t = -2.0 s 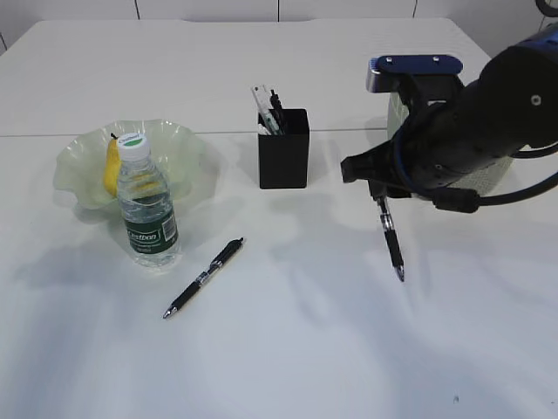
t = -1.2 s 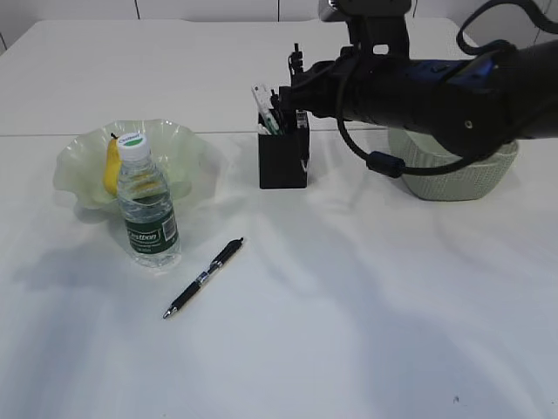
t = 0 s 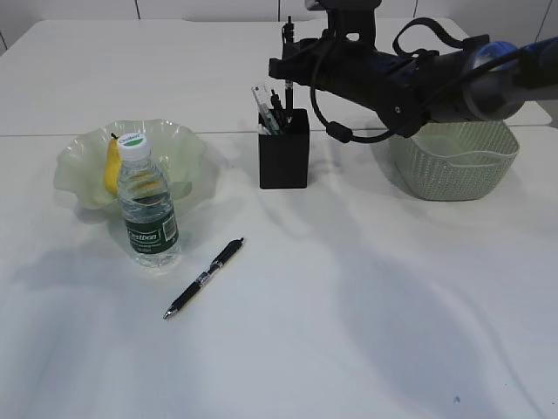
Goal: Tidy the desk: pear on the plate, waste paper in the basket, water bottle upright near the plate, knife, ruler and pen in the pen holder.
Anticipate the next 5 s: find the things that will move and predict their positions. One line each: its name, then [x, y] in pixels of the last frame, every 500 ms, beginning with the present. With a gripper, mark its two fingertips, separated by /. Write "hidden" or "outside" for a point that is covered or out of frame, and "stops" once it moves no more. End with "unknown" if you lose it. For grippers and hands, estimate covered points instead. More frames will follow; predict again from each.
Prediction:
black click pen: [289, 75] [292, 100] [291, 131] [290, 136] [290, 136] [290, 136] hidden hidden hidden hidden hidden
robot's right gripper: [295, 53]/[299, 53] [297, 76]/[301, 76] [291, 81]/[306, 79] [300, 43]/[319, 43] [342, 8]/[364, 8] [311, 102]/[333, 100] [286, 126]/[310, 135] [236, 159]/[256, 176] [215, 205]/[232, 222] [222, 212]/[239, 227] [224, 242]/[241, 255]

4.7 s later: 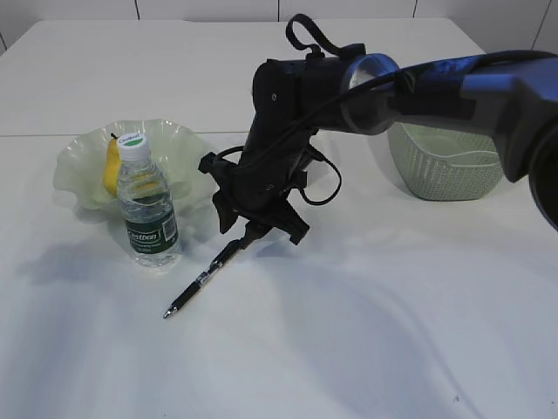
black click pen: [204, 278] [204, 278] [204, 278] [204, 278] [203, 277] [203, 277] [211, 273] [226, 260] [241, 246] [264, 225] [301, 189]
robot's right gripper: [228, 229]/[245, 242] [216, 248]/[233, 261] [223, 248]/[240, 260] [221, 245]/[238, 257] [219, 244]/[236, 256] [225, 248]/[241, 258] [228, 249]/[234, 253] [241, 253]/[246, 255] [247, 234]/[253, 235] [273, 192]/[279, 193] [299, 157]/[305, 158]

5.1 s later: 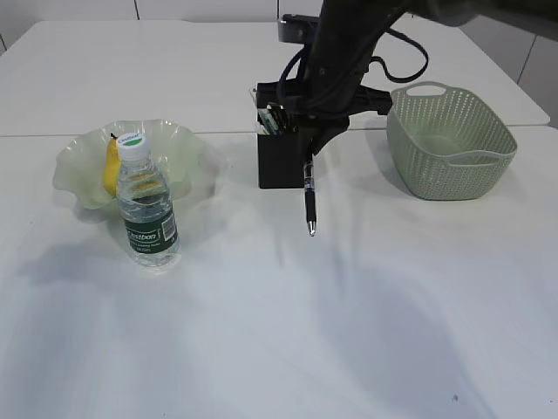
black click pen: [310, 181] [336, 195] [378, 255] [372, 233] [326, 136] [302, 95] [302, 65] [297, 87] [292, 110] [286, 127] [276, 142]
robot's right gripper: [306, 147]/[312, 148] [326, 155]/[333, 154] [361, 203]/[367, 203] [363, 191]/[369, 190] [324, 95]/[330, 95] [305, 59]/[310, 59] [306, 29]/[311, 29] [298, 43]/[302, 43] [294, 74]/[298, 73] [288, 88]/[302, 86] [291, 80]/[309, 77]

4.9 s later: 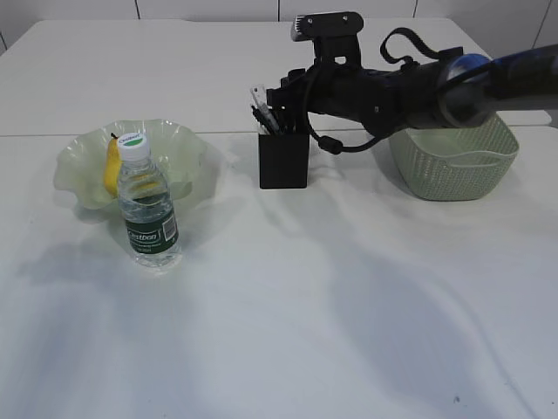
robot's right gripper: [287, 86]/[305, 83] [311, 68]/[332, 65] [400, 47]/[423, 47] [497, 87]/[523, 89] [540, 87]/outside outside outside stops

